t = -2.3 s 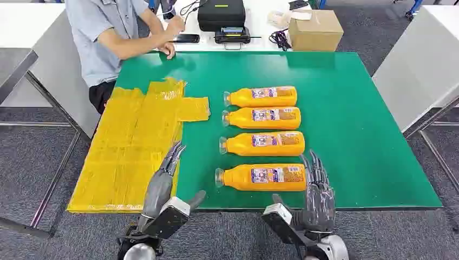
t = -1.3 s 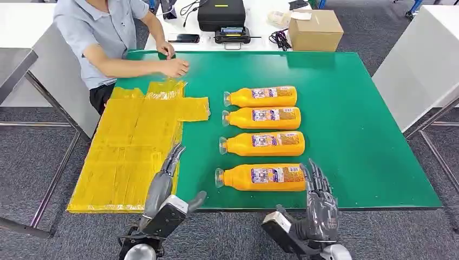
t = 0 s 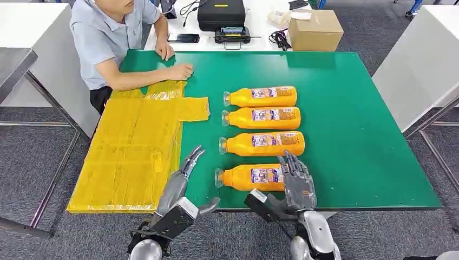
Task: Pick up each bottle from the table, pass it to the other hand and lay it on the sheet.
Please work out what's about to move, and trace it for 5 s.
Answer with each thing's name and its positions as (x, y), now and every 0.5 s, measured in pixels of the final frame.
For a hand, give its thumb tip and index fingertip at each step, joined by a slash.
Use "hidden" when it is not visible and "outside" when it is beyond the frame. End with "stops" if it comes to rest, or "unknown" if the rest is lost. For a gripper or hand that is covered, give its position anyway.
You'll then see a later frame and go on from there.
orange detergent bottle: (264, 177) (264, 177) (263, 177) (263, 176) (262, 172) (259, 169) (250, 171) (242, 172) (227, 164) (212, 155) (197, 156)
left robot hand: (218, 200)/(204, 150) (218, 199)/(205, 150) (218, 199)/(205, 150) (218, 200)/(206, 150) (219, 201)/(208, 151) (218, 199)/(205, 150) (216, 194)/(198, 147) (214, 189)/(191, 144) (211, 187)/(193, 149) (208, 185)/(195, 153) (205, 176)/(189, 144)
right robot hand: (269, 195)/(280, 157) (268, 194)/(282, 156) (267, 193)/(284, 156) (266, 191)/(283, 155) (266, 188)/(279, 155) (265, 187)/(274, 158) (261, 190)/(268, 161) (257, 194)/(261, 164) (242, 187)/(248, 157) (227, 181)/(235, 149) (213, 184)/(222, 150)

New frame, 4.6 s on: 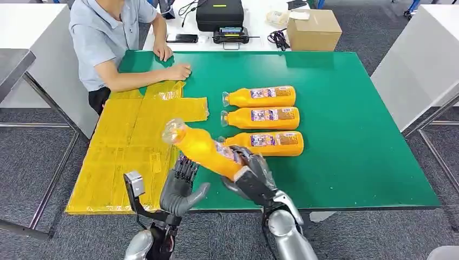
orange detergent bottle: (209, 153) (194, 157) (186, 159) (190, 157) (194, 155) (176, 166) (166, 162) (172, 169) (166, 162) (164, 157) (164, 156)
left robot hand: (208, 185)/(195, 154) (204, 174)/(187, 141) (203, 167)/(184, 133) (207, 167)/(186, 135) (210, 167)/(189, 136) (183, 181)/(184, 149) (175, 175)/(178, 144) (179, 181)/(184, 153) (177, 174)/(179, 146) (178, 168)/(179, 138) (180, 164)/(181, 135)
right robot hand: (224, 180)/(232, 147) (210, 184)/(219, 150) (203, 188)/(213, 151) (207, 190)/(219, 149) (211, 192)/(224, 147) (214, 192)/(225, 147) (219, 190)/(235, 146) (223, 190)/(237, 147) (224, 187)/(239, 145) (225, 186)/(241, 145) (228, 185)/(243, 145)
human hand on the left: (187, 66)/(191, 69) (187, 66)/(191, 69) (187, 66)/(191, 69) (187, 66)/(191, 69) (187, 66)/(191, 69) (187, 66)/(191, 69) (188, 66)/(191, 69) (113, 6)/(105, 0) (121, 7)/(121, 2) (145, 13)/(148, 9) (149, 15)/(150, 9)
second person's hand: outside outside outside outside outside (457, 154)/(451, 170) (443, 158)/(429, 169) (420, 166)/(399, 177) (413, 172)/(392, 182) (411, 179)/(390, 187) (413, 184)/(393, 190)

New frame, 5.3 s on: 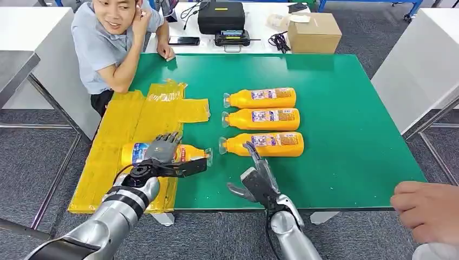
orange detergent bottle: (164, 156) (165, 154) (166, 154) (167, 156) (167, 156) (160, 152) (153, 148) stops
orange detergent bottle: (264, 144) (264, 144) (264, 144) (264, 144) (264, 144) (264, 144) (265, 145) (269, 151) (277, 165) stops
left robot hand: (181, 162)/(181, 136) (182, 162)/(183, 137) (183, 161)/(184, 137) (185, 163)/(183, 136) (194, 171)/(193, 136) (204, 170)/(196, 130) (214, 168)/(196, 124) (227, 174)/(204, 127) (231, 175)/(207, 129) (232, 176)/(208, 129) (234, 181)/(214, 131)
right robot hand: (229, 185)/(244, 144) (229, 184)/(244, 144) (229, 183)/(245, 144) (229, 182)/(245, 143) (231, 183)/(248, 142) (235, 182)/(256, 141) (248, 179)/(267, 140) (270, 180)/(281, 142) (276, 183)/(284, 144) (276, 185)/(283, 147) (278, 187)/(286, 149)
human hand on the left: (141, 12)/(139, 5) (160, 30)/(161, 29) (177, 45)/(180, 50) (181, 46)/(184, 51) (169, 89)/(168, 98) (151, 124)/(145, 136) (173, 134)/(166, 148) (233, 145)/(230, 158) (229, 140)/(228, 155) (163, 56)/(167, 61) (74, 5)/(66, 0)
second person's hand: (415, 185)/(395, 190) (414, 175)/(394, 180) (413, 165)/(393, 171) outside outside outside outside outside outside outside outside

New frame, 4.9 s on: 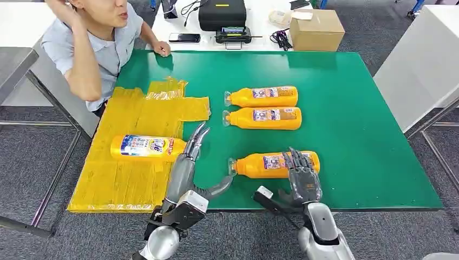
orange detergent bottle: (153, 148) (153, 148) (153, 148) (153, 148) (149, 121) (156, 83) stops
orange detergent bottle: (277, 164) (276, 163) (275, 161) (275, 160) (275, 161) (275, 161) (280, 163) (279, 167) (277, 161) (269, 161) (251, 165)
left robot hand: (232, 177)/(209, 129) (236, 184)/(219, 133) (238, 186)/(222, 134) (239, 187)/(224, 134) (240, 188)/(226, 136) (243, 190)/(230, 138) (245, 191)/(232, 138) (233, 181)/(209, 130) (218, 178)/(192, 135) (209, 182)/(181, 143) (209, 185)/(181, 147)
right robot hand: (279, 192)/(284, 153) (278, 181)/(289, 143) (278, 178)/(292, 139) (278, 176)/(293, 138) (279, 176)/(291, 141) (282, 176)/(292, 147) (289, 178)/(298, 151) (290, 185)/(298, 158) (289, 184)/(297, 154) (279, 186)/(291, 153) (261, 192)/(273, 156)
human hand on the left: (70, 7)/(60, 0) (77, 4)/(68, 0) (75, 6)/(66, 0) (128, 36)/(131, 40) (154, 105)/(152, 123) (163, 71)/(162, 85) (170, 52)/(174, 57) (178, 50)/(182, 53) stops
human hand on the right: (158, 50)/(164, 56) (158, 50)/(164, 56) (158, 50)/(164, 56) (158, 50)/(164, 56) (110, 52)/(106, 59) (109, 52)/(104, 58) (111, 50)/(106, 56) (114, 54)/(111, 59) (112, 52)/(108, 57) stops

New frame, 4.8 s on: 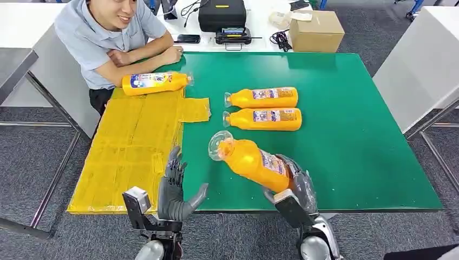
orange detergent bottle: (255, 164) (245, 167) (240, 171) (229, 167) (222, 169) (217, 169) (215, 168) (214, 166) (211, 163) (198, 158) (181, 154)
left robot hand: (207, 185)/(179, 147) (212, 185)/(184, 148) (225, 195)/(199, 157) (229, 196)/(203, 162) (235, 189)/(206, 154) (232, 184)/(209, 141) (230, 180)/(211, 142) (228, 176)/(212, 143) (225, 171)/(210, 141) (215, 166)/(197, 136) (199, 165)/(186, 135)
right robot hand: (265, 191)/(276, 155) (255, 192)/(266, 157) (252, 197)/(261, 160) (242, 192)/(252, 155) (238, 194)/(243, 157) (232, 194)/(237, 159) (229, 193)/(235, 158) (226, 192)/(233, 157) (225, 191)/(234, 155) (229, 189)/(245, 150) (232, 187)/(252, 146)

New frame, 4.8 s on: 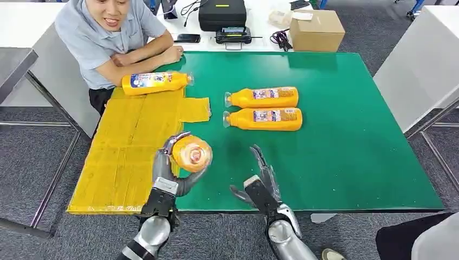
orange detergent bottle: (191, 154) (166, 153) (147, 154) (156, 160) (157, 153) (156, 158) (156, 158) (156, 157) (156, 157) (156, 157) (153, 136)
orange detergent bottle: (264, 119) (264, 119) (264, 119) (264, 119) (264, 119) (264, 119) (264, 119) (268, 131) (275, 151) (282, 171) (282, 170)
left robot hand: (209, 164)/(190, 134) (184, 167)/(179, 138) (166, 169)/(172, 141) (176, 172)/(181, 141) (180, 164)/(184, 139) (187, 171)/(193, 144) (201, 178)/(207, 143) (211, 184)/(210, 143) (217, 189)/(204, 144) (223, 194)/(199, 146) (222, 190)/(193, 145)
right robot hand: (231, 187)/(252, 147) (233, 186)/(253, 145) (234, 184)/(254, 144) (233, 184)/(252, 143) (235, 182)/(255, 142) (240, 182)/(261, 143) (247, 182)/(272, 145) (253, 181)/(283, 146) (258, 180)/(292, 146) (263, 178)/(302, 147) (277, 186)/(305, 153)
human hand on the left: (178, 47)/(182, 50) (178, 47)/(182, 50) (178, 48)/(182, 50) (179, 48)/(183, 51) (179, 50)/(184, 52) (179, 49)/(183, 52) (176, 37)/(181, 42) (191, 62)/(194, 69) (218, 113)/(218, 124) (245, 164)/(242, 179) (200, 129)/(191, 140)
human hand on the right: (115, 55)/(111, 59) (115, 55)/(111, 59) (116, 55)/(111, 59) (116, 55)/(112, 60) (118, 57)/(113, 61) (117, 56)/(113, 60) (151, 41)/(154, 45) (161, 41)/(165, 46) (148, 54)/(149, 60) (136, 68)/(132, 73) (123, 65)/(118, 76)
second person's hand: outside outside (431, 127)/(415, 137) (415, 142)/(398, 152) (420, 141)/(404, 150) outside outside outside outside outside outside

